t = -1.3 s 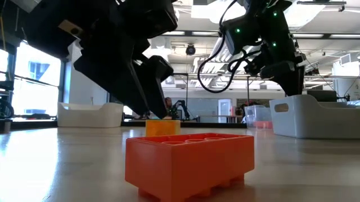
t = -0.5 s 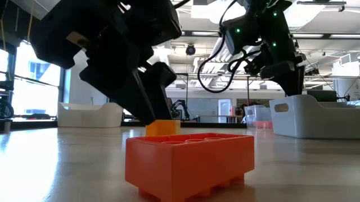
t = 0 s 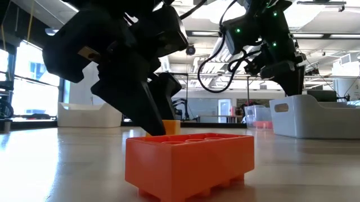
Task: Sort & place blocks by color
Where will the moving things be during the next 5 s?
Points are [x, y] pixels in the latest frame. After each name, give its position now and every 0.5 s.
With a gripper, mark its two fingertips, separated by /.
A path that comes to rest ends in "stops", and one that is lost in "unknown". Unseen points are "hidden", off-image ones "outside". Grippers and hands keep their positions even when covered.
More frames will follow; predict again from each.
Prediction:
yellow-orange block: [163, 129] [150, 113] [138, 97] [125, 81] [113, 86] [106, 94] hidden hidden hidden hidden hidden
robot's left gripper: [188, 140]/[179, 143] [184, 133]/[181, 134] [158, 90]/[157, 91] [127, 78]/[127, 79] [110, 82]/[112, 83] [103, 92]/[107, 92] [99, 96]/[106, 96] [103, 89]/[110, 88] [105, 81]/[113, 79] stops
robot's right gripper: [297, 101]/[299, 97] [304, 93]/[307, 90] [293, 82]/[297, 80] [253, 70]/[254, 73] [229, 47]/[224, 54] [214, 40]/[205, 50] [203, 51]/[193, 64] [209, 62]/[194, 77] [227, 48]/[189, 72] [242, 110]/[190, 115] [256, 158]/[192, 151]

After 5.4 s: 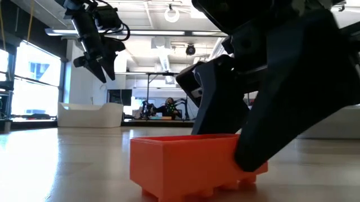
red block: [198, 167] [205, 135] [211, 103] [218, 71] [240, 83] [262, 95] [262, 109] [264, 126] stops
robot's left gripper: [104, 81]/[112, 79] [105, 81]/[112, 79] [110, 79]/[116, 77] [117, 76]/[122, 74] [133, 77]/[137, 73] [135, 66]/[137, 60] [122, 53]/[124, 45] [113, 51]/[114, 42] [108, 56]/[107, 47] [103, 51]/[98, 40] [98, 39]/[90, 28]
robot's right gripper: [241, 161]/[204, 157] [189, 115]/[179, 115] [191, 84]/[193, 82] [218, 72]/[221, 70] [249, 80]/[253, 77] [261, 94]/[266, 93] [259, 108]/[265, 106] [261, 110]/[269, 108] [249, 95]/[257, 95] [241, 57]/[248, 58] [257, 44]/[260, 53]

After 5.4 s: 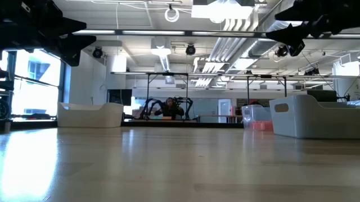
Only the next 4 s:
robot's left gripper: [98, 39]/[90, 29] [100, 42]/[95, 34] [99, 54]/[94, 47] stops
robot's right gripper: [273, 19]/[266, 35] [290, 36]/[276, 50] [283, 54]/[273, 62] [276, 71]/[272, 77] stops

